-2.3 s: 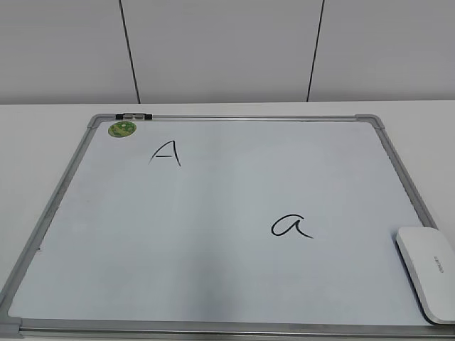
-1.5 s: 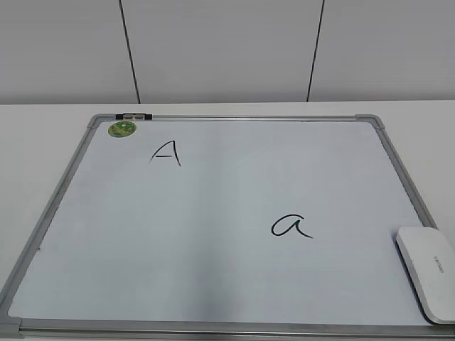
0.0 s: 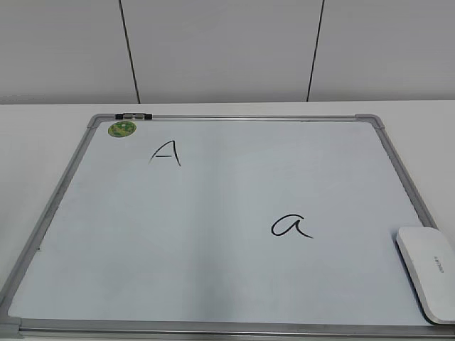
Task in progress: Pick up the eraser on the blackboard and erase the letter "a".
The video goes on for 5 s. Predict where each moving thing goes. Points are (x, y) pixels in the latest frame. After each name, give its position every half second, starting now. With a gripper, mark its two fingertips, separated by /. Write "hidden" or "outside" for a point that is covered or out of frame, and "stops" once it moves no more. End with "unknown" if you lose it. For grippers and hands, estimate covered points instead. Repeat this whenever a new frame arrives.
robot's left gripper: outside outside/(4, 119) (35, 140)/(73, 141) (65, 151)/(94, 152) (73, 162)/(96, 161) (80, 168)/(98, 166) (87, 161)/(100, 159) (89, 167)/(101, 165) (87, 171)/(97, 169) (89, 174)/(99, 172) (94, 173)/(96, 172)

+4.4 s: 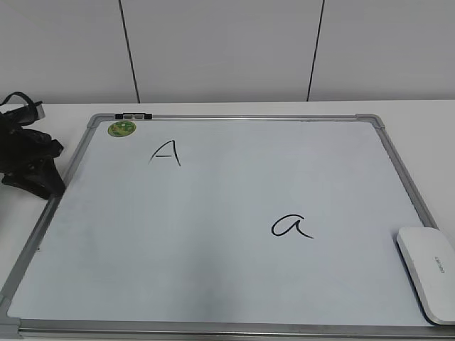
robot's right gripper: outside outside outside outside outside (434, 259)/outside (422, 268)/outside (419, 268)/outside (415, 275)/outside stops

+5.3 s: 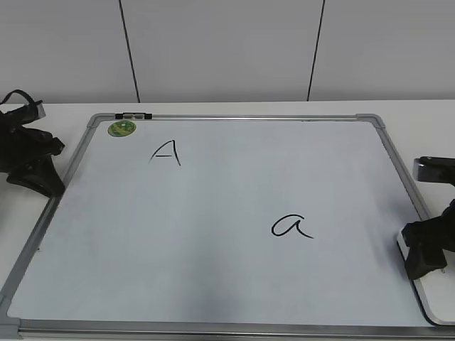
white board eraser: (434, 274) (434, 274) (436, 272) (437, 254) (407, 242) (375, 229) (344, 217) (303, 220) (266, 226) (268, 225) (288, 212)
robot's right gripper: (415, 277)/outside (415, 277)/outside (415, 275)/outside (418, 258)/outside (365, 217)/(401, 213) (331, 209)/(362, 204) (319, 218)/(348, 211) (280, 221)/(307, 209) (240, 231)/(267, 216) (246, 229)/(272, 213) (271, 215)/(297, 201)

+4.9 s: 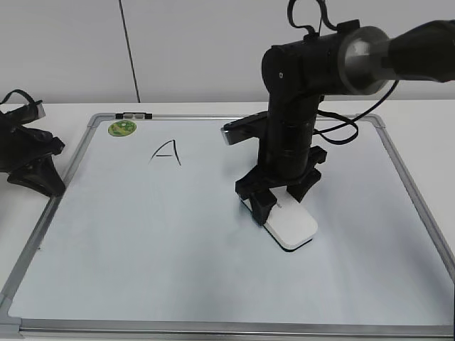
white board eraser: (279, 217) (316, 196) (353, 175) (381, 169) (400, 173) (398, 179) (400, 182) (398, 187) stops
robot's left gripper: (94, 172)/(97, 172) (94, 172)/(97, 172) (94, 172)/(97, 172) (94, 172)/(97, 172) (94, 172)/(97, 172) (94, 172)/(97, 172) (94, 172)/(97, 172) (94, 172)/(97, 172) (94, 172)/(97, 172) (88, 170)/(102, 167) (75, 129)/(97, 125)
robot's right gripper: (262, 219)/(289, 205) (298, 202)/(325, 193) (320, 174)/(349, 167) (372, 163)/(404, 163) (379, 175)/(411, 177) (376, 179)/(408, 181) (378, 180)/(411, 181) (376, 186)/(409, 187) (376, 169)/(412, 170) (379, 152)/(415, 152) (378, 148)/(414, 149)

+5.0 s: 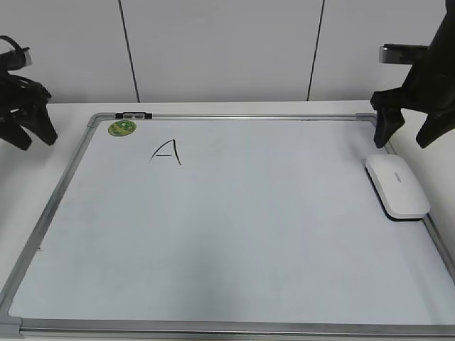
robot's left gripper: (72, 125)/(95, 122) (46, 59)/(73, 56) outside outside outside outside outside outside outside outside outside
robot's right gripper: (379, 146)/(415, 147) (401, 87)/(442, 87) (451, 25)/outside outside outside outside outside outside outside outside outside

